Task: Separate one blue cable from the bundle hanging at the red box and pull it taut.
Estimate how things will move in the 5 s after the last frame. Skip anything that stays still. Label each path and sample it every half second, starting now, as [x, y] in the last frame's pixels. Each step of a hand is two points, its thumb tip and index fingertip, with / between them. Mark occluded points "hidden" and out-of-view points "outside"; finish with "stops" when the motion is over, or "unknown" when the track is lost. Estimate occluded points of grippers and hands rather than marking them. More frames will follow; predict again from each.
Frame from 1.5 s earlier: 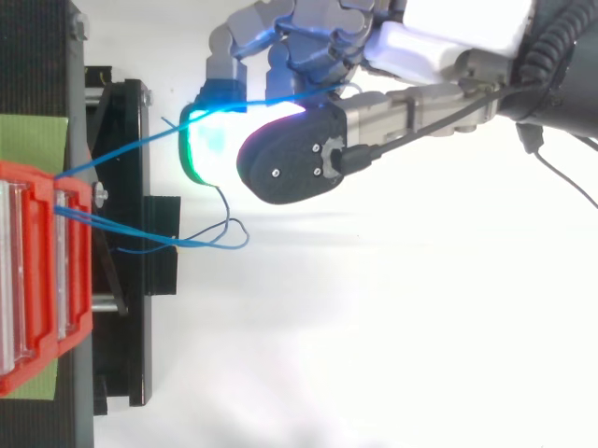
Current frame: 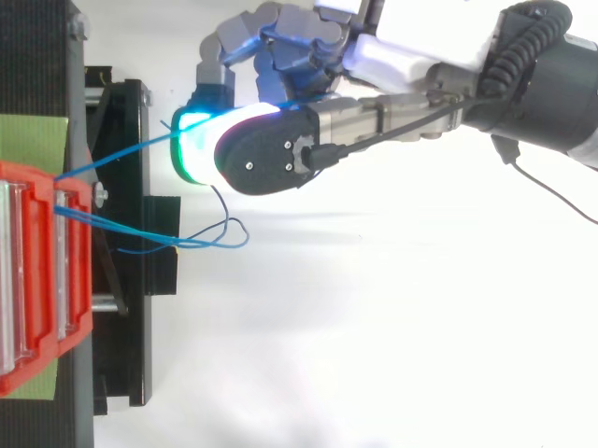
blue cable: [213, 117] [217, 104] [221, 92] [222, 77] [218, 79] [217, 85] [215, 89] [215, 94] [214, 98] [213, 102] [211, 106]
robot hand: [221, 157]/[200, 169] [221, 127]/[201, 147] [222, 97]/[203, 126] [212, 77]/[201, 112] [198, 90]/[197, 118] [204, 115]/[196, 127] [192, 84]/[197, 129] [188, 82]/[198, 130] [189, 94]/[199, 134] [190, 108]/[200, 138] [191, 121]/[202, 142]

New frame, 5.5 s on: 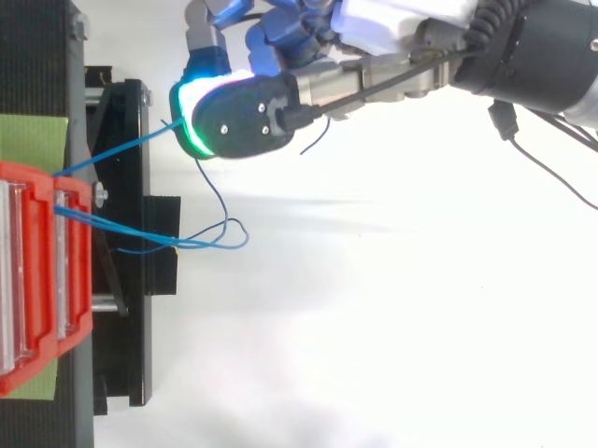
blue cable: [207, 109] [207, 118] [207, 131] [207, 130] [207, 129] [207, 130] [207, 133] [207, 132] [207, 128] [207, 131] [207, 139]
robot hand: [198, 123]/[200, 144] [194, 126]/[206, 146] [201, 141]/[209, 149] [196, 130]/[209, 150] [192, 120]/[208, 151] [193, 124]/[208, 154] [197, 132]/[207, 157] [196, 134]/[208, 155] [193, 130]/[210, 148] [196, 127]/[210, 150] [203, 127]/[215, 155]

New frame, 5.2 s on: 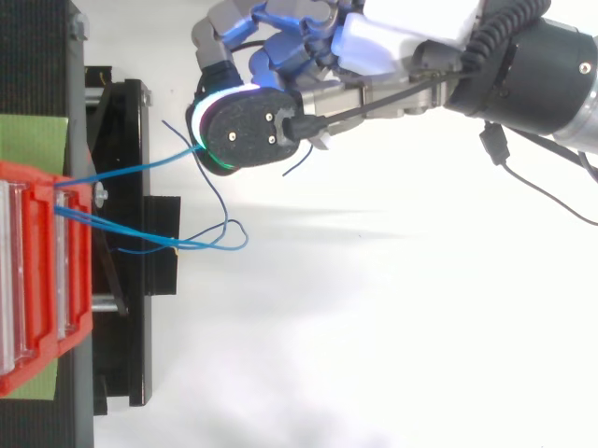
blue cable: [207, 144] [207, 142] [207, 140] [207, 137] [207, 139] [207, 148] [207, 148] [207, 153] [207, 158] stops
robot hand: [206, 128]/[219, 159] [205, 125]/[218, 163] [206, 133]/[219, 166] [208, 140]/[220, 169] [203, 121]/[221, 172] [197, 129]/[221, 173] [203, 132]/[219, 175] [204, 144]/[218, 177] [205, 156]/[217, 178] [207, 166]/[214, 179] [206, 165]/[215, 175]

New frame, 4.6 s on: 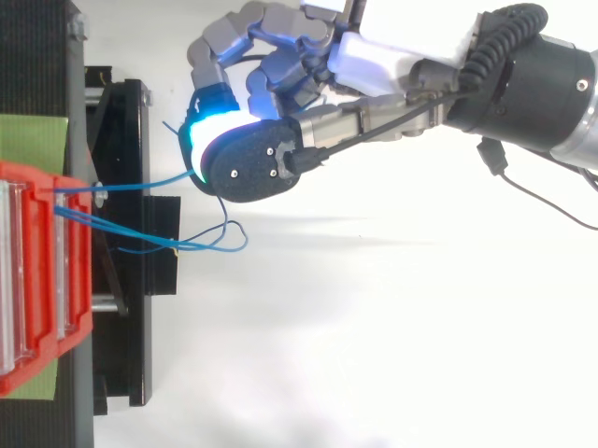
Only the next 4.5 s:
blue cable: [207, 165] [207, 161] [207, 158] [207, 156] [212, 175] [213, 184] [213, 191] [213, 198] stops
robot hand: [207, 167]/[213, 178] [206, 164]/[216, 175] [203, 161]/[214, 173] [202, 160]/[213, 171] [234, 172]/[241, 178] [239, 182]/[245, 185] [238, 191]/[243, 192] [237, 201]/[241, 199] stops

